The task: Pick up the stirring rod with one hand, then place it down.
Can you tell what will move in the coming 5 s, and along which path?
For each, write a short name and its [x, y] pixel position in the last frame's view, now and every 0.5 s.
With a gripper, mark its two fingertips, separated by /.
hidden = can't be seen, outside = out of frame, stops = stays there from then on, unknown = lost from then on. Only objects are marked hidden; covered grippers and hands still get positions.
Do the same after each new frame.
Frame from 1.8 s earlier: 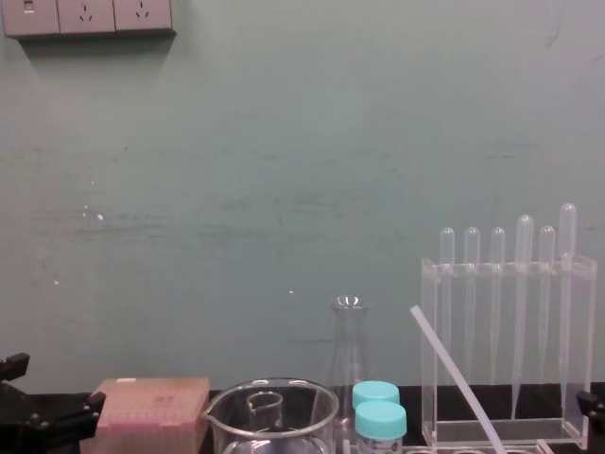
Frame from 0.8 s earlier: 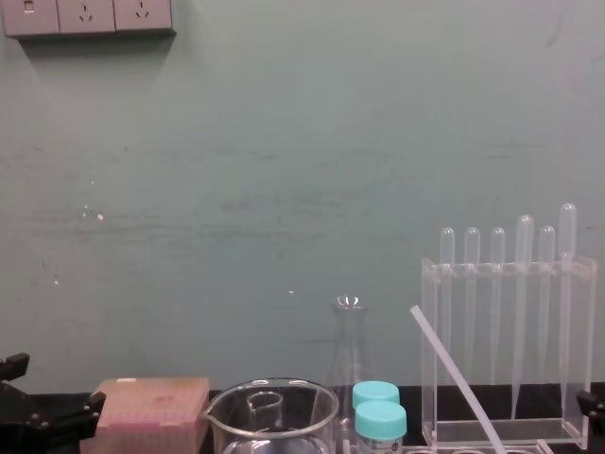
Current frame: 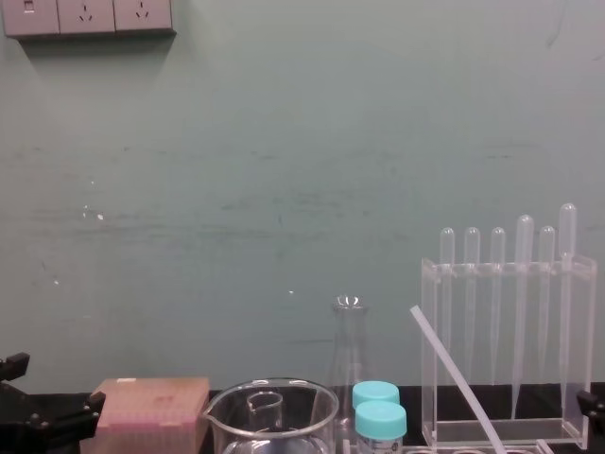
right gripper: [580, 399]/[603, 348] [580, 399]/[603, 348] [580, 373]/[603, 320] [540, 348]/[589, 295] [468, 357]/[526, 294] [436, 379]/[487, 313] [432, 396]/[478, 334] [422, 384]/[468, 326] [412, 372]/[459, 318] [412, 362]/[450, 319] [419, 354]/[443, 326]

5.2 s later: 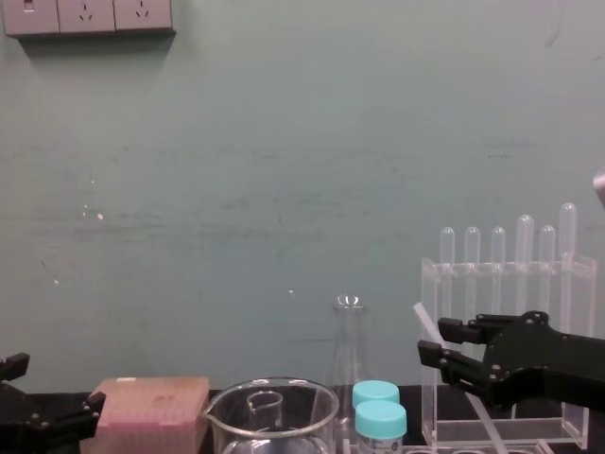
white plastic stirring rod: [481, 412] [491, 410] [493, 362] [484, 253] [507, 280] [506, 276] stops
right gripper: [422, 351]/[441, 328] [433, 344]/[440, 335] [443, 288]/[451, 281] [449, 174]/[458, 169] [475, 201]/[486, 196] [474, 198]/[485, 192] stops

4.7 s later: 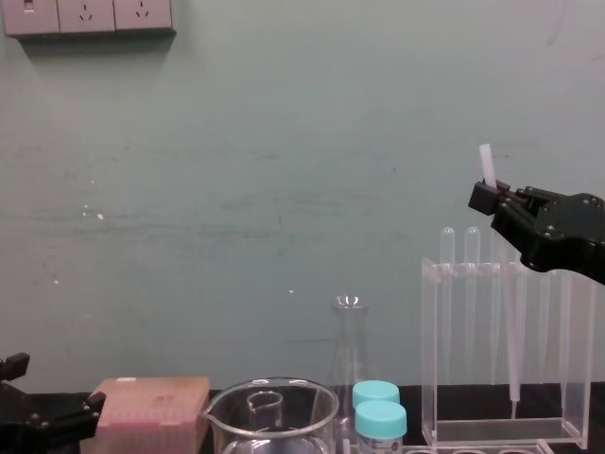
white plastic stirring rod: [505, 272] [505, 272] [505, 272] [505, 273] [503, 292] [497, 330] [491, 359] [485, 386] [479, 413] stops
right gripper: [473, 194]/[484, 189] [473, 194]/[484, 189] [473, 194]/[484, 189] [472, 195]/[483, 190] [468, 212]/[479, 206] [459, 251]/[470, 245] [451, 280]/[463, 271] [443, 305]/[456, 294] [435, 330]/[449, 316] [431, 321]/[463, 297] [472, 310]/[521, 287]

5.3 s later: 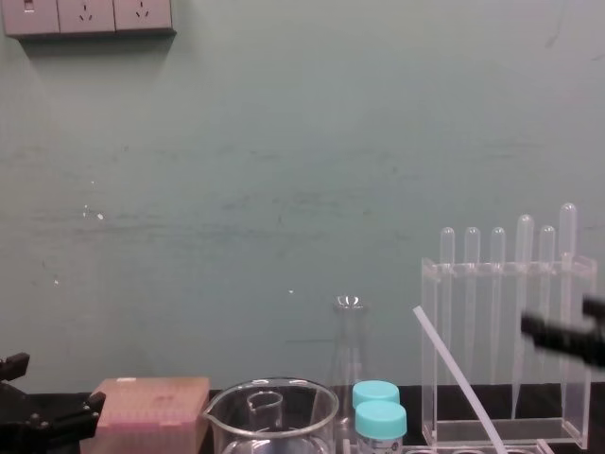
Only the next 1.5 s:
right gripper: [524, 323]/[584, 305] [524, 329]/[584, 311] [524, 334]/[584, 316] [524, 337]/[584, 319]

